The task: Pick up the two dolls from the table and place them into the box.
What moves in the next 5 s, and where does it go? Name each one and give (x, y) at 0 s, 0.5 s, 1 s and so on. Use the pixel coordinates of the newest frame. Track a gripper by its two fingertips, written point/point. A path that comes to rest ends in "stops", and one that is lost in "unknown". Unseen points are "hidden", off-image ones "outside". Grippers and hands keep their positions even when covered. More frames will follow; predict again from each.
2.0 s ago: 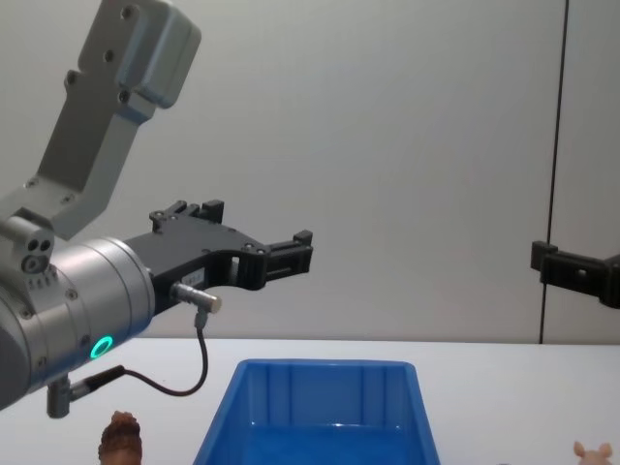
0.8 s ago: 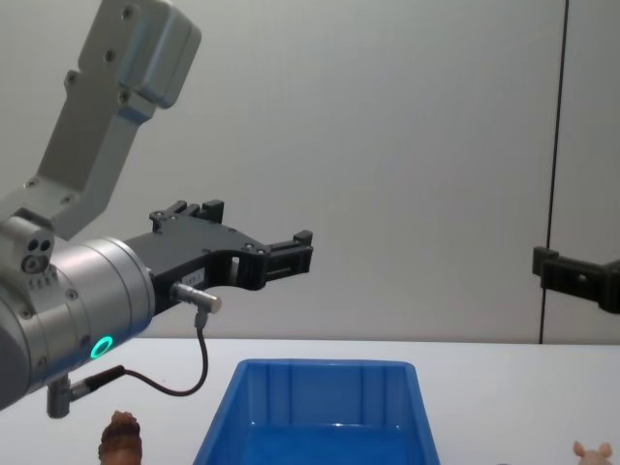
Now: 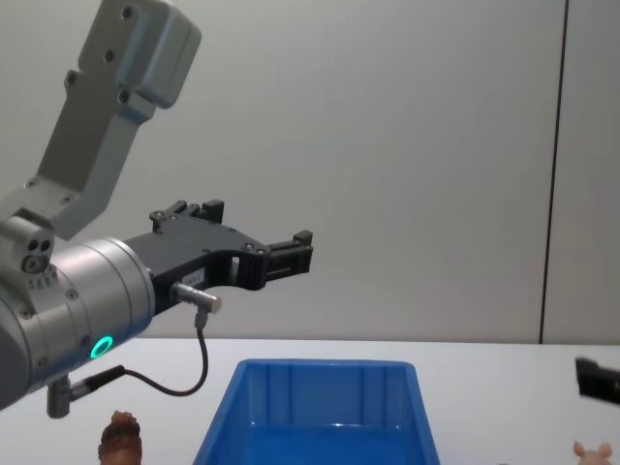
pink toy pig: (594, 457) (594, 457) (594, 457) (588, 444) (580, 428) (554, 417) (457, 430) (379, 441) hidden hidden hidden
robot's right gripper: (579, 372)/outside (588, 444)/outside outside outside outside (542, 420)/(576, 414) (438, 362)/(469, 355) (354, 361)/(401, 349) (345, 369)/(425, 349) (410, 371)/(493, 352) (455, 403)/(540, 383)

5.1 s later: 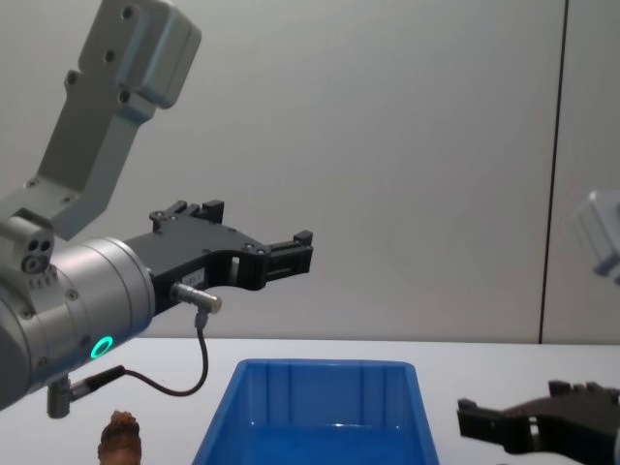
blue toy animal: (504, 463) hidden hidden hidden (475, 411) (419, 393) (366, 441) (355, 442) stops
robot's left gripper: (215, 206)/(299, 235) (215, 206)/(298, 235) (215, 206)/(299, 235) (215, 206)/(298, 235) (215, 206)/(298, 235) (215, 206)/(298, 235) (215, 206)/(299, 235) (215, 206)/(298, 235) (215, 206)/(298, 235) (189, 220)/(273, 246) (135, 258)/(218, 274)
robot's right gripper: (461, 411)/(545, 391) (472, 447)/(555, 426) outside/(522, 456) outside (453, 401)/(468, 396) (399, 331)/(412, 327) (338, 370)/(384, 352) (354, 385)/(431, 357) (441, 378)/(525, 357) (480, 377)/(568, 358) (491, 376)/(580, 358)

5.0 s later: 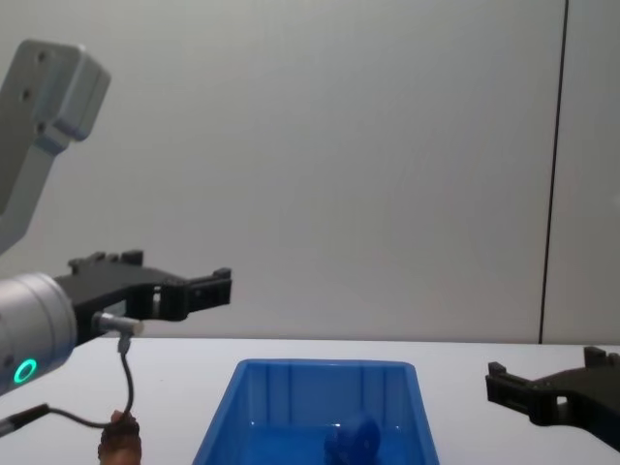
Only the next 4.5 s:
blue toy animal: (353, 443) (353, 443) (353, 443) (353, 443) (353, 443) (353, 443) (353, 443) (361, 442) (370, 442) (377, 442)
brown toy lion: (120, 443) (120, 443) (120, 443) (120, 443) (120, 443) (110, 443) (108, 428) (184, 438) (260, 448) (322, 455)
robot's left gripper: (135, 258)/(218, 274) (107, 309)/(188, 316) (88, 361)/(169, 360) (81, 400)/(162, 397) (84, 425)/(161, 422) (96, 440)/(138, 440) (101, 416)/(133, 417) (149, 327)/(179, 331) (220, 269)/(248, 274) (286, 235)/(333, 241)

